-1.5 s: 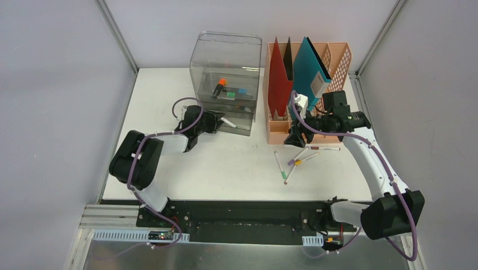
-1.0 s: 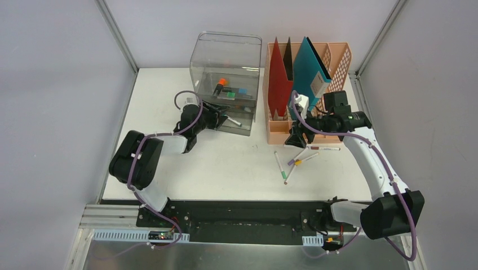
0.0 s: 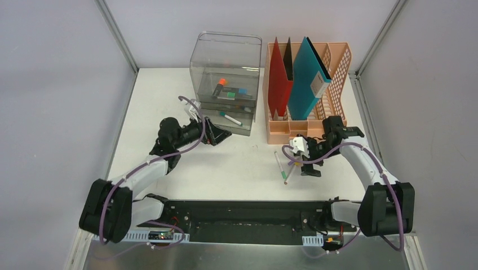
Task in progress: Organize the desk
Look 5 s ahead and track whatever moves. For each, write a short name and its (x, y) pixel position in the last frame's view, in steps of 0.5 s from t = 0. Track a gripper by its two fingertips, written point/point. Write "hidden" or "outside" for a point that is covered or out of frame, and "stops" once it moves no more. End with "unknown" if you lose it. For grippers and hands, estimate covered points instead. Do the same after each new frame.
yellow-capped white marker: (307, 158) (307, 158) (307, 158) (306, 158) (306, 158) (291, 148) (275, 140) (270, 140) (266, 140) (247, 134) (231, 124)
robot's left gripper: (220, 127)/(231, 131) (209, 132)/(223, 138) (207, 135)/(222, 140) (207, 135)/(221, 140) (218, 139)/(228, 145) (235, 145)/(241, 151) (255, 140)/(260, 146) (266, 132)/(269, 136) (270, 134)/(270, 134) (245, 125)/(246, 124) (216, 117)/(217, 115)
robot's right gripper: (301, 174)/(298, 152) (309, 166)/(307, 152) (310, 162)/(308, 154) (309, 161)/(309, 158) (308, 162)/(308, 162) (290, 149)/(290, 149) (274, 141)/(274, 141) (270, 143)/(270, 143) (270, 146)/(270, 143) (280, 149)/(281, 144) (286, 146)/(288, 140)

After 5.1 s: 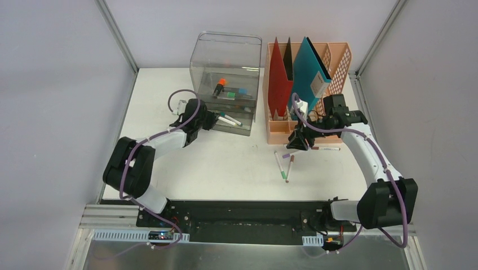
green-capped white marker: (280, 165) (280, 165) (280, 165) (280, 165) (280, 165) (280, 165) (277, 165) (270, 164) (264, 163) (252, 166) (246, 160)
robot's left gripper: (219, 116)/(219, 114) (220, 116)/(224, 104) (222, 120)/(230, 116) (243, 152)/(256, 152) (256, 160)/(273, 160) (265, 162)/(280, 161) (275, 163)/(282, 163) (268, 164)/(272, 164) (257, 162)/(259, 162) (246, 165)/(247, 166) (245, 160)/(247, 160)
robot's right gripper: (287, 146)/(288, 140) (288, 146)/(290, 140) (291, 149)/(292, 143) (293, 149)/(294, 143) (295, 148)/(296, 142) (298, 149)/(299, 144) stops

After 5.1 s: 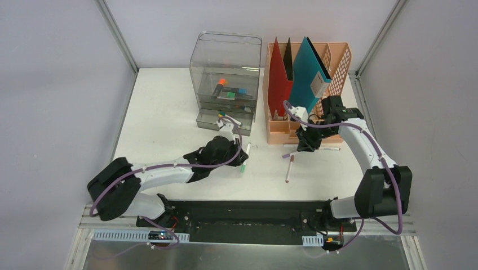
green-capped white marker: (246, 158) (223, 137) (213, 122) (218, 114) (225, 121) stops
robot's left gripper: (246, 155)/(247, 155) (223, 135)/(224, 134) (211, 120)/(212, 119) (216, 114)/(217, 110) (218, 119)/(223, 105) (224, 119)/(238, 119) (221, 140)/(235, 148) (220, 143)/(233, 150) stops
robot's right gripper: (298, 150)/(299, 145) (297, 150)/(299, 145) (297, 150)/(299, 146) (297, 150)/(299, 146) (297, 150)/(299, 146) (291, 156)/(295, 139) (301, 172)/(302, 153) (322, 160)/(321, 148) (327, 151)/(327, 144) (327, 152)/(327, 150) (324, 157)/(324, 157)

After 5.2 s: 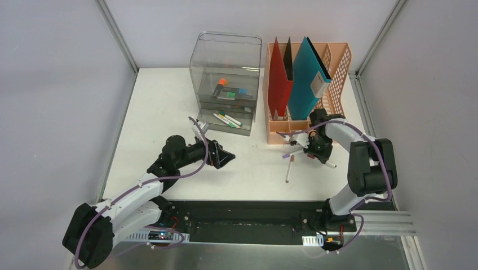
dark-red-capped white marker: (322, 161) (305, 153) (288, 154) (286, 156) (284, 157) (276, 157) (251, 141) (233, 131) (229, 121) (226, 114) hidden
robot's left gripper: (223, 146)/(235, 155) (232, 148)/(240, 157) (251, 148)/(260, 156) (272, 143)/(279, 149) (282, 148)/(282, 148) (276, 148)/(276, 149) (248, 133)/(248, 133) (223, 124)/(223, 124) (215, 115)/(215, 115) (222, 113)/(223, 104) (220, 111)/(222, 103)
robot's right gripper: (324, 161)/(324, 161) (304, 153)/(304, 153) (288, 157)/(288, 157) (284, 159)/(284, 159) (284, 160)/(284, 160) (283, 163)/(284, 158) (285, 163)/(287, 157) stops

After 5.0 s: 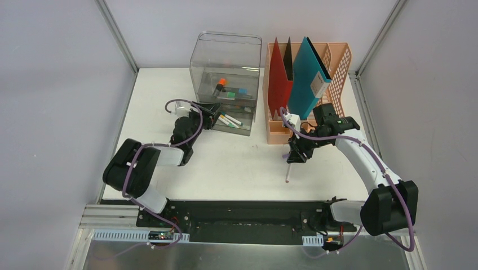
brown-capped white marker: (290, 169) (290, 169) (290, 169) (290, 169) (289, 168) (287, 167) hidden hidden hidden (222, 124) (222, 118)
robot's left gripper: (220, 111)/(222, 103) (218, 115)/(224, 110) (224, 128)/(231, 126) (256, 149)/(264, 151) (281, 162)/(294, 169) (286, 166)/(291, 169) (284, 167)/(284, 167) (264, 170)/(265, 171) (245, 150)/(245, 151) (221, 122)/(221, 122) (221, 116)/(222, 116)
robot's right gripper: (287, 161)/(289, 155) (288, 161)/(290, 156) (290, 160)/(292, 155) (306, 146)/(311, 143) (329, 134)/(331, 134) (330, 133)/(332, 133) (330, 133)/(331, 133) (317, 140)/(317, 140) (310, 146)/(310, 146) stops

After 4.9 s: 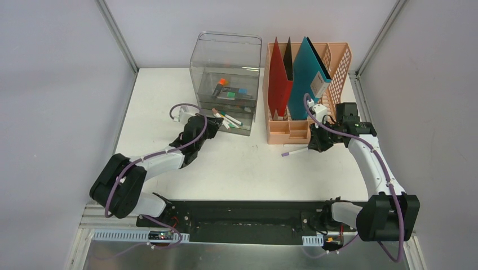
purple-capped white marker: (295, 151) (295, 151) (295, 151) (295, 151) (295, 151) (295, 151) hidden (296, 153) (292, 154) (283, 154) (271, 142)
robot's left gripper: (221, 119)/(222, 118) (223, 113)/(226, 105) (224, 110)/(229, 101) (215, 119)/(225, 117) (206, 135)/(218, 139) (205, 144)/(218, 147) (207, 145)/(220, 148) (211, 146)/(222, 150) (219, 147)/(227, 154) (223, 149)/(230, 156) (244, 156)/(252, 164)
robot's right gripper: (308, 147)/(308, 147) (308, 147)/(308, 147) (304, 148)/(304, 148) (293, 153)/(295, 150) (293, 170)/(291, 157) (295, 163)/(291, 151) (295, 158)/(293, 149) (296, 157)/(295, 154) (294, 158)/(294, 156) (284, 156)/(284, 154) (268, 140)/(268, 140)

